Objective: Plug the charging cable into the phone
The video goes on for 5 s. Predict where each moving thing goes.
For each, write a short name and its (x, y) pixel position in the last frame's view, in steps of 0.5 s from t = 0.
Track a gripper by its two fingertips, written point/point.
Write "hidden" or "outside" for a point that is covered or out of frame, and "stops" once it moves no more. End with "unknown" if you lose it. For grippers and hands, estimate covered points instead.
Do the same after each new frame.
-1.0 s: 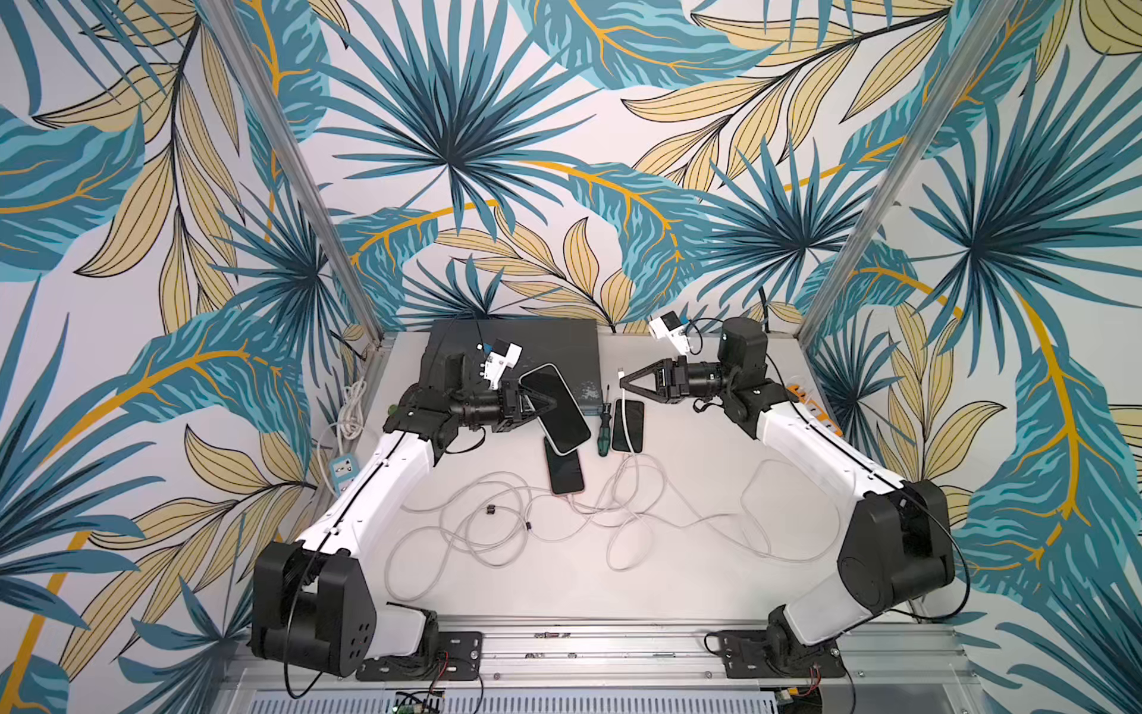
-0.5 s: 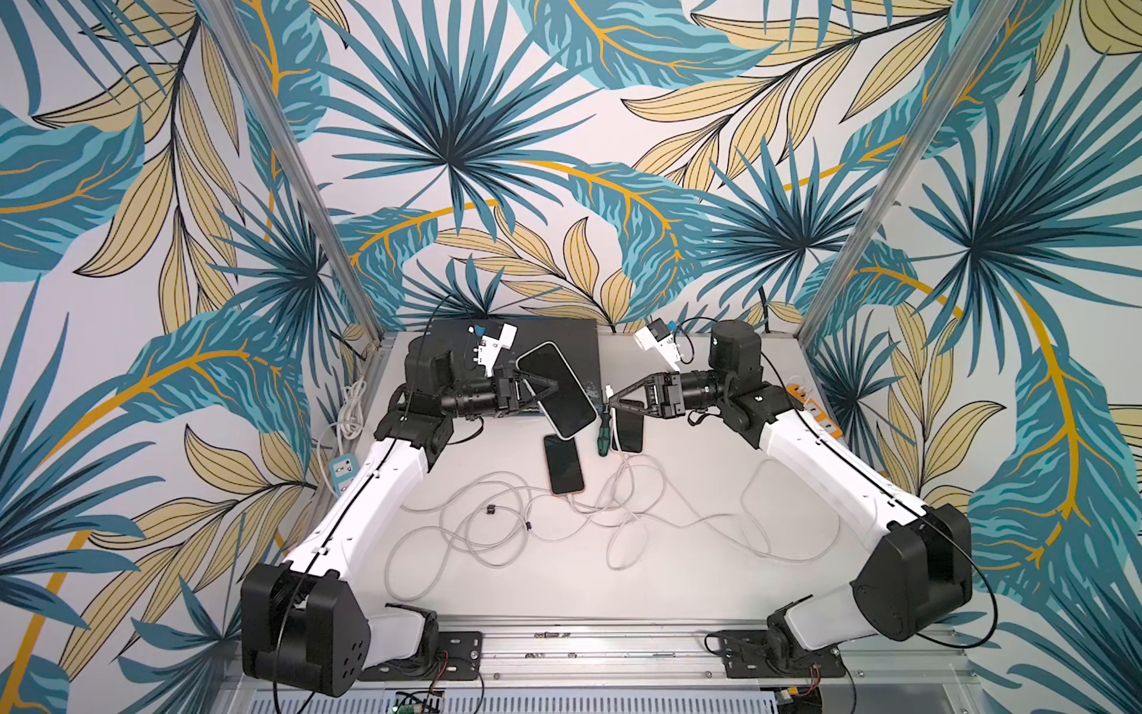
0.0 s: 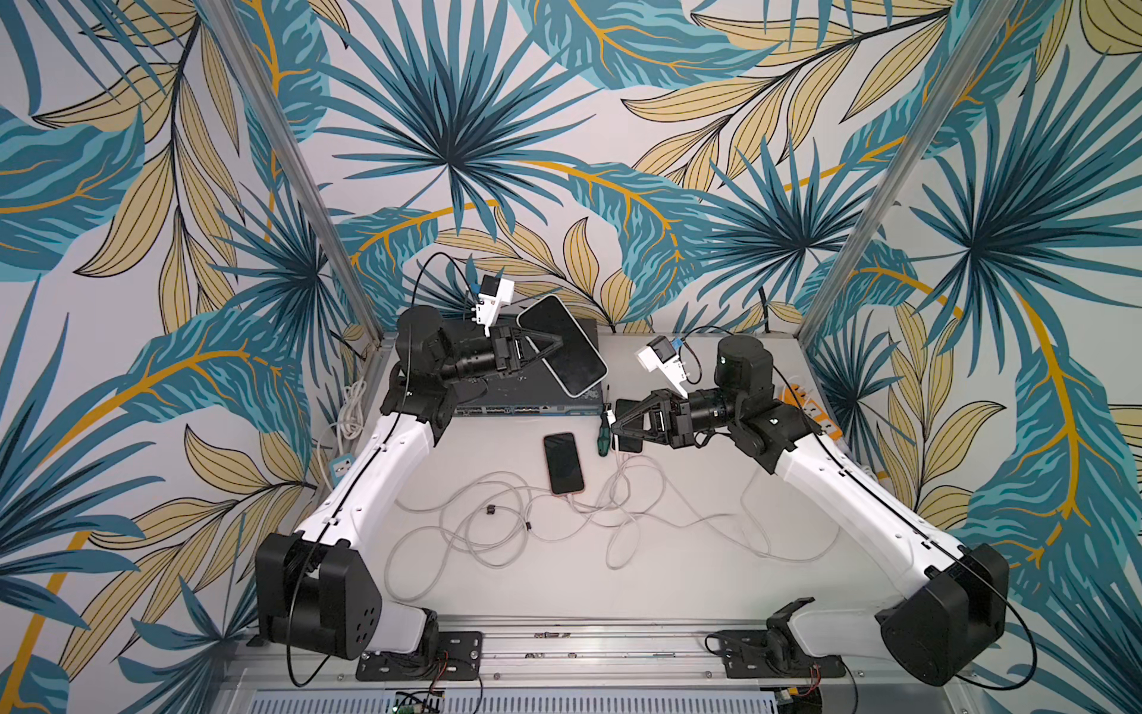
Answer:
black phone with white rim: (562, 346) (576, 355) (585, 368) (585, 372) (585, 373) (585, 373) (584, 375) (588, 383) (606, 381) (650, 414) (678, 439)
white charging cable: (667, 511) (667, 511) (667, 511) (667, 512) (667, 512) (667, 512) (667, 512) (667, 514) (669, 513) (675, 522) (680, 530)
left gripper: (562, 341)/(559, 350) (576, 350)/(573, 357) (585, 362)/(582, 369) (585, 367)/(582, 374) (585, 368)/(582, 375) (585, 369)/(582, 376) (584, 371)/(580, 378) (590, 379)/(586, 386) (608, 376)/(604, 383) (650, 406)/(646, 414) (676, 428)/(671, 437)
right gripper: (610, 425)/(610, 430) (608, 427)/(608, 432) (608, 430)/(608, 436) (607, 433)/(607, 439) (607, 434)/(607, 439) (607, 434)/(607, 439) (605, 434)/(605, 439) (606, 423)/(608, 428) (645, 438)/(646, 448) (671, 429)/(674, 440) (687, 421)/(692, 432)

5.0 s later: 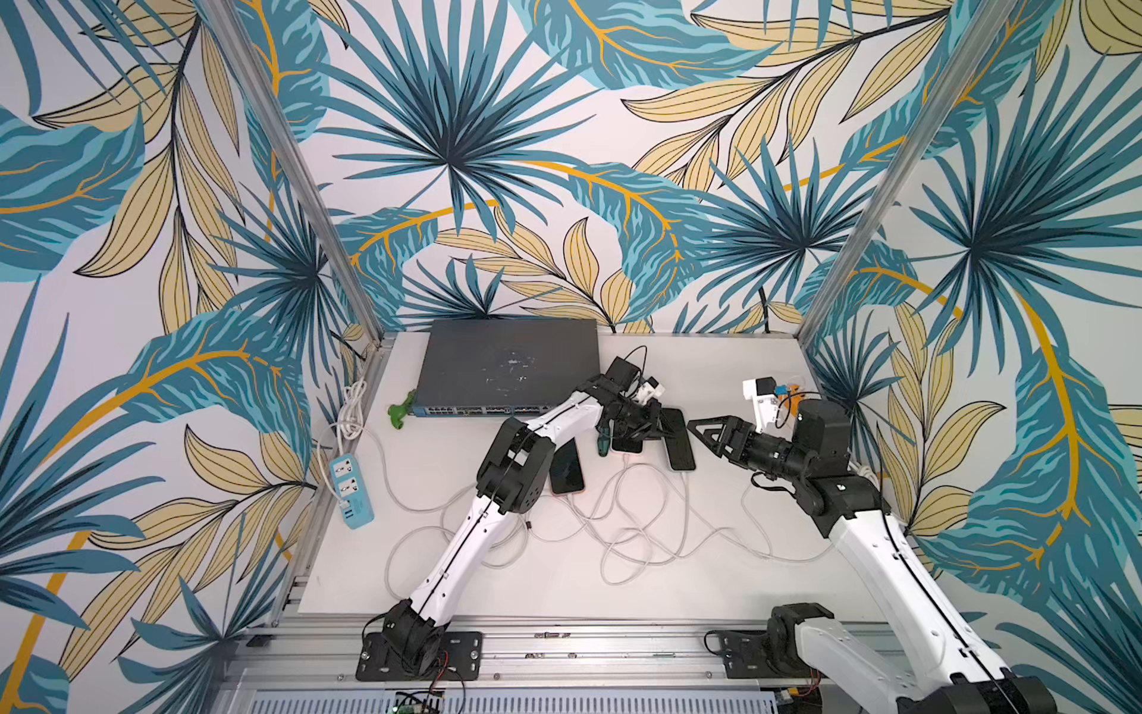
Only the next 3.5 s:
left gripper: (676, 428)/(671, 437) (689, 425)/(662, 437) (687, 427)/(655, 437) (609, 428)/(571, 429) (488, 430)/(422, 433) stops
right gripper: (687, 421)/(692, 432) (691, 421)/(696, 432) (696, 423)/(701, 434) (721, 421)/(731, 431) (793, 434)/(821, 442) (827, 452)/(858, 463) stops

